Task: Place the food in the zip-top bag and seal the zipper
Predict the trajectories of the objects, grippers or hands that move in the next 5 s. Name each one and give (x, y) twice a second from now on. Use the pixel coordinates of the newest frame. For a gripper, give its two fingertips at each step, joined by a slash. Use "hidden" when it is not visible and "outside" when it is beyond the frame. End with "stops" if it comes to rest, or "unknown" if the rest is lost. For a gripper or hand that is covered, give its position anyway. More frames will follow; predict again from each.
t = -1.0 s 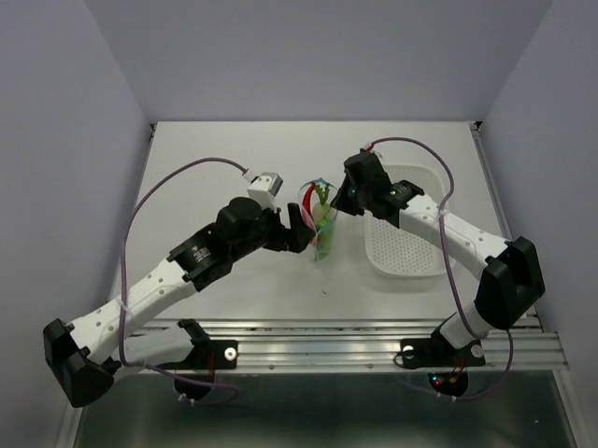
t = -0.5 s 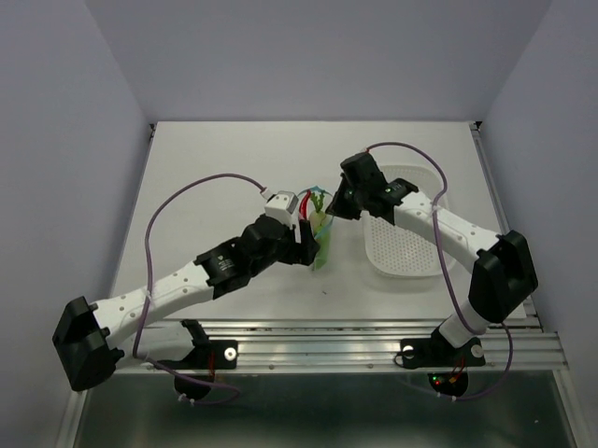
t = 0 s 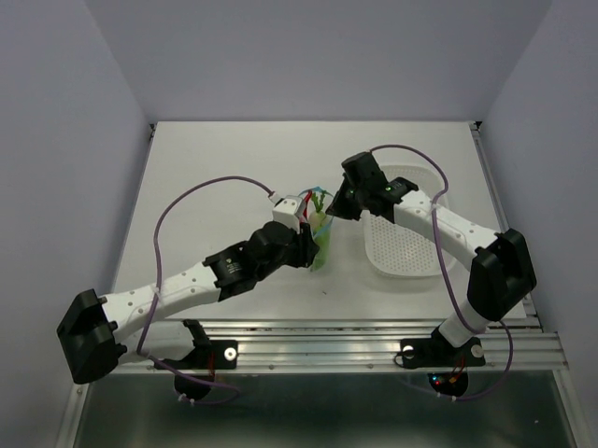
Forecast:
clear zip-top bag with blue zipper: (318, 227) (317, 227) (317, 229) (317, 230) (317, 231) (319, 232) (320, 238) stops
red chili pepper: (306, 211) (306, 213) (307, 217) (308, 221) (309, 224) (312, 229) (315, 232) (317, 233) (318, 235) (318, 237) (313, 237)
white radish with green leaves: (318, 218) (318, 218) (319, 220) (320, 223) (320, 224) (322, 227) (324, 229) (324, 230) (326, 232) (331, 237) (330, 239)
robot's left gripper: (306, 243)/(318, 246) (312, 242)/(313, 242) (306, 241)/(306, 241) (306, 242)/(306, 242) (304, 236)/(304, 236) (306, 236)/(306, 236) (309, 240)/(309, 240) (310, 240)/(310, 240) (311, 240)/(311, 240) (306, 241)/(306, 241) (296, 243)/(296, 243)
robot's right gripper: (328, 211)/(328, 211) (327, 211)/(327, 211) (328, 209)/(335, 211) (324, 203)/(344, 175) (330, 232)/(324, 194) (323, 246)/(309, 213) (314, 243)/(304, 224) (311, 244)/(303, 230) (309, 241)/(305, 234) (304, 237)/(304, 237) (303, 235)/(303, 235)

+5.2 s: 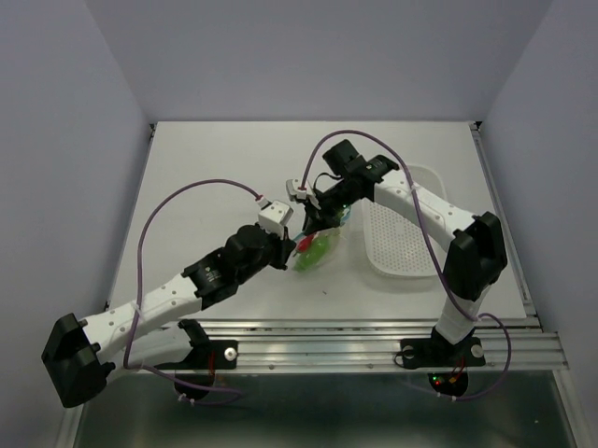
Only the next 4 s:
clear zip-top bag with blue zipper: (320, 239) (313, 235) (310, 231) (310, 228) (325, 187) (303, 167) (280, 183) (287, 205) (287, 205)
red chili pepper: (311, 237) (305, 228) (304, 224) (304, 224) (320, 179) (298, 157) (272, 182) (277, 216) (277, 216)
green vegetable: (313, 253) (306, 245) (304, 242) (303, 241) (314, 195) (296, 172) (274, 179) (277, 189) (277, 189)
white radish with green leaves: (329, 239) (322, 233) (321, 227) (321, 222) (332, 195) (312, 177) (292, 183) (296, 196) (296, 196)
robot's left gripper: (295, 242)/(295, 242) (287, 241)/(287, 241) (284, 239)/(284, 239) (284, 236)/(284, 236) (276, 234)/(276, 234) (265, 222)/(265, 222) (224, 225)/(256, 214) (220, 225)/(249, 209) (217, 215)/(245, 197)
robot's right gripper: (305, 231)/(305, 231) (322, 212)/(322, 212) (331, 197)/(331, 197) (337, 187)/(337, 187) (354, 169)/(354, 169) (323, 148)/(323, 148) (299, 204)/(301, 187) (307, 169)/(331, 143) (399, 187)/(430, 203)

